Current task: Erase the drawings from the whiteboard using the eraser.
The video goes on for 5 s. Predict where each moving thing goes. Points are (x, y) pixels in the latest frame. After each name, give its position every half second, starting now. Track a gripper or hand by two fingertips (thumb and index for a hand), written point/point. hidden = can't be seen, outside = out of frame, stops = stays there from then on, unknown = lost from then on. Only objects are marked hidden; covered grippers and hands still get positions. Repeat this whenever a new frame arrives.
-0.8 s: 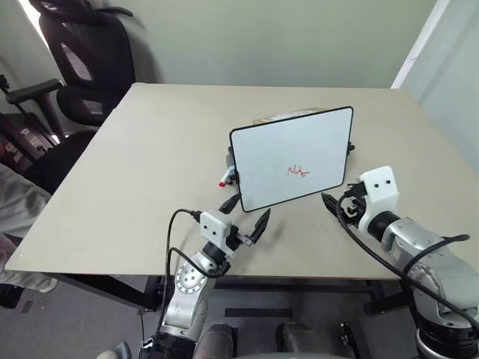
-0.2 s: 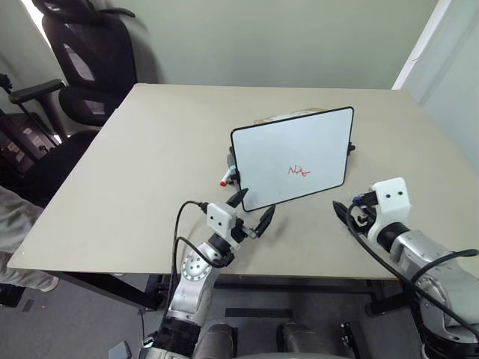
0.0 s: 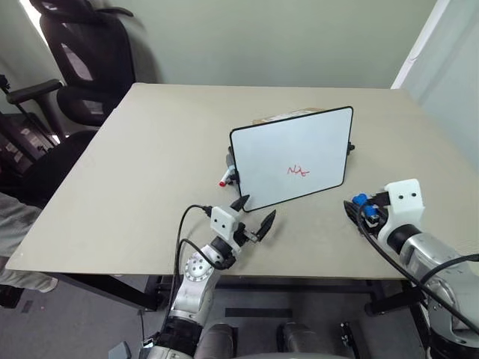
blue whiteboard eraser: (365, 207) (365, 207) (365, 207) (365, 207) (364, 207) (352, 193) (314, 174) (294, 181) (294, 169) (294, 178) (293, 192)
left gripper: (249, 194)/(275, 209) (251, 191)/(278, 207) (249, 190)/(277, 206) (246, 191)/(275, 206) (245, 191)/(274, 207) (245, 191)/(273, 206) (243, 192)/(272, 207) (240, 191)/(268, 206) stops
right gripper: (344, 200)/(372, 195) (345, 201)/(373, 197) (349, 206)/(375, 200) (352, 209)/(376, 201) (353, 208)/(372, 202) (345, 195)/(358, 191) (308, 176)/(320, 171) (288, 182)/(300, 178) (288, 170)/(300, 166) (288, 179)/(300, 175) (287, 194)/(299, 189)
human hand: outside (58, 156)/(60, 162) outside outside outside (34, 181)/(37, 188) outside outside outside outside outside

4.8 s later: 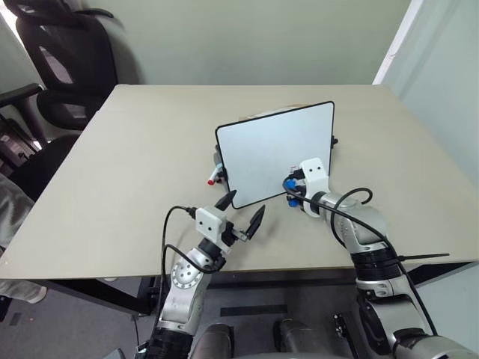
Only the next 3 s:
blue whiteboard eraser: (292, 193) (294, 191) (296, 189) (309, 152) (341, 164) (358, 197) (357, 199)
right gripper: (286, 194)/(298, 190) (288, 193)/(300, 188) (290, 191)/(302, 187) (303, 153)/(315, 149) (335, 164)/(348, 161) (348, 190)/(364, 188) (328, 171)/(355, 168)

